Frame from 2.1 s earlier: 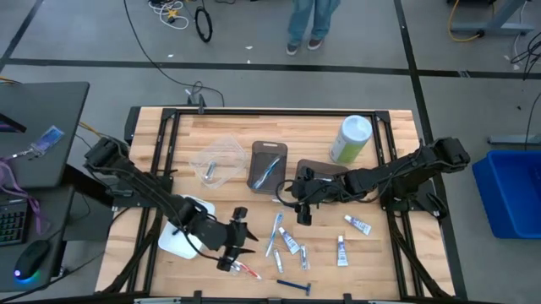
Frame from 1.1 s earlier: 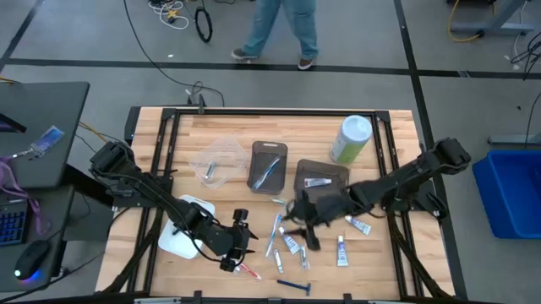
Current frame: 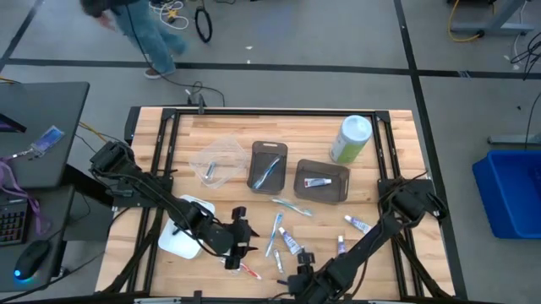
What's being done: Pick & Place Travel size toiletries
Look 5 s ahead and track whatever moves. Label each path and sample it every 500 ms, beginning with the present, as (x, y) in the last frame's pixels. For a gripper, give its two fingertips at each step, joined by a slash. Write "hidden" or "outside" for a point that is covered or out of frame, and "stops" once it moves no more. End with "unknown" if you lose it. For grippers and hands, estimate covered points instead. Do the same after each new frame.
dark blue razor: (295, 286) (295, 286) (296, 288) hidden hidden hidden hidden hidden hidden hidden (242, 217)
robot's left gripper: (259, 237)/(258, 249) (258, 239)/(258, 250) (258, 239)/(258, 250) (259, 237)/(259, 249) (264, 224)/(264, 235) (258, 215)/(258, 226) (257, 209)/(258, 220) (254, 211)/(255, 220) (253, 212)/(253, 219) (252, 212)/(252, 220) (238, 211)/(238, 219)
robot's right gripper: (298, 291)/(296, 278) (300, 289)/(299, 279) (301, 285)/(300, 282) (290, 252)/(290, 249) (276, 225)/(276, 222) (266, 213)/(266, 210) (262, 214)/(262, 211) (260, 214)/(260, 212) (259, 215)/(259, 212) (257, 215)/(257, 212) (254, 215)/(254, 212)

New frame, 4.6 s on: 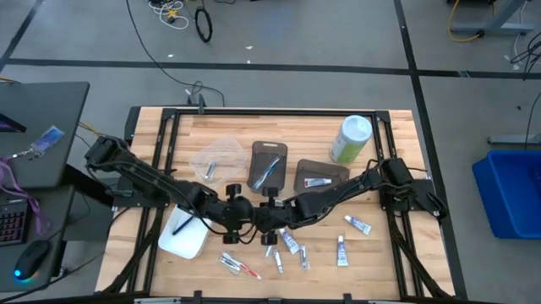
dark blue razor: hidden (242, 217) hidden hidden hidden (233, 212) (205, 201) (191, 217) (190, 221) stops
robot's left gripper: (250, 213)/(250, 222) (238, 213)/(239, 221) (241, 215)/(241, 222) (245, 217)/(245, 221) (243, 216)/(244, 219) (233, 212)/(234, 214) (206, 201)/(207, 203) (189, 215)/(191, 216) (186, 219)/(190, 221) (185, 217)/(190, 221) (225, 227)/(227, 234)
robot's right gripper: (255, 215)/(255, 212) (253, 216)/(253, 213) (247, 218)/(247, 216) (247, 219)/(248, 216) (249, 220)/(250, 214) (267, 211)/(268, 202) (288, 207)/(290, 199) (300, 198)/(303, 190) (293, 204)/(295, 196) (289, 206)/(291, 197) (285, 211)/(287, 202)

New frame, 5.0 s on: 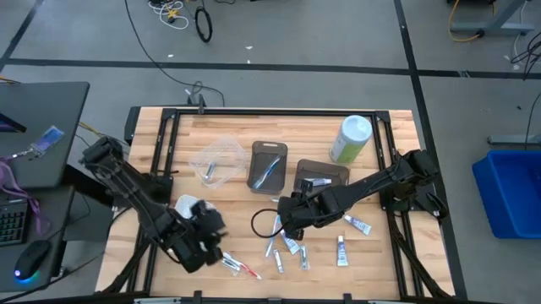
silver nail clipper: (230, 264) hidden hidden hidden hidden hidden hidden hidden (205, 165) stops
red and white toothbrush: (243, 266) (243, 266) (243, 264) (247, 259) (251, 255) stops
robot's left gripper: (225, 227)/(227, 234) (232, 262)/(230, 270) (232, 257)/(230, 268) (228, 257)/(226, 265) (225, 236)/(225, 239) (216, 164)/(218, 168) (208, 164)/(212, 168) (210, 161)/(215, 167) (242, 164)/(246, 170) (252, 219)/(251, 227) (249, 231)/(244, 241)

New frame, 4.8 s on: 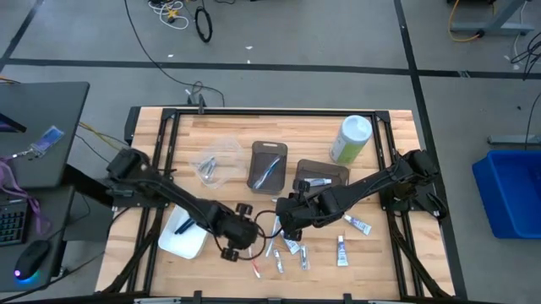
red and white toothbrush: (251, 255) (253, 252) (259, 242) (266, 218) (269, 169) stops
blue and white toothbrush: (274, 234) (274, 234) (274, 230) (275, 222) stops
robot's left gripper: (250, 232)/(247, 242) (249, 232)/(243, 241) (245, 232)/(243, 237) (249, 204)/(248, 210) (256, 171)/(259, 175) (254, 169)/(259, 174) (256, 178)/(261, 184) (246, 175)/(247, 184) (250, 181)/(249, 191) (259, 178)/(259, 189) (259, 179)/(259, 189)
robot's right gripper: (283, 212)/(284, 203) (282, 212)/(283, 203) (284, 214)/(285, 205) (307, 221)/(309, 213) (316, 227)/(317, 219) (316, 227)/(317, 219) (315, 226)/(316, 218) (311, 217)/(312, 209) (325, 222)/(328, 214) (349, 207)/(354, 202) (357, 221)/(361, 214)

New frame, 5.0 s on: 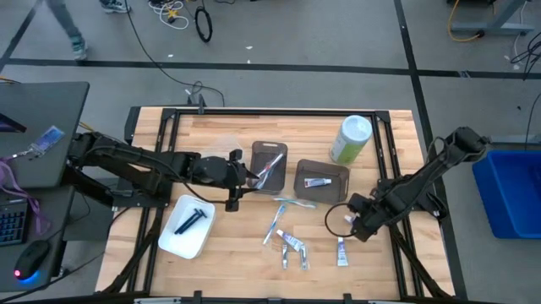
small toothpaste tube: (358, 225) (358, 227) hidden (330, 236) (320, 187) (309, 181) (303, 184) stops
robot's left gripper: (259, 179)/(259, 189) (259, 179)/(259, 189) (259, 179)/(259, 189) (259, 179)/(259, 189) (259, 179)/(259, 189) (259, 179)/(259, 189) (272, 192)/(273, 202) (277, 219)/(278, 228) (275, 215)/(277, 222) (273, 219)/(275, 226) (271, 217)/(274, 225)
robot's right gripper: (357, 221)/(361, 214) (350, 228)/(355, 216) (352, 223)/(354, 216) (328, 235)/(329, 230) (308, 181)/(310, 176) (309, 182)/(313, 173) (298, 181)/(302, 170) (298, 180)/(301, 170) (295, 172)/(298, 162) (295, 171)/(298, 161) (295, 182)/(296, 172)

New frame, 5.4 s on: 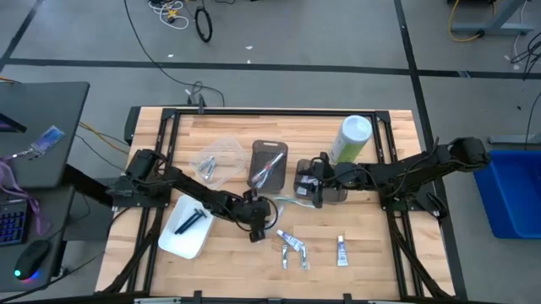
blue and white toothbrush: (271, 221) (266, 219) (264, 218) (264, 205) (268, 174) (269, 168) stops
robot's left gripper: (264, 213)/(266, 221) (265, 210)/(267, 218) (266, 217)/(270, 225) (260, 217)/(260, 218) (267, 173)/(268, 174) (273, 158)/(275, 160) (270, 159)/(274, 164) (262, 191)/(263, 198) (265, 226)/(265, 233) (252, 228)/(251, 235) (253, 219)/(252, 226)
robot's right gripper: (295, 183)/(297, 173) (297, 184)/(299, 174) (298, 184)/(300, 175) (298, 184)/(300, 175) (298, 184)/(300, 175) (298, 184)/(300, 176) (299, 185)/(301, 177) (299, 187)/(301, 180) (299, 193)/(301, 186) (294, 207)/(293, 199) (299, 219)/(300, 211)

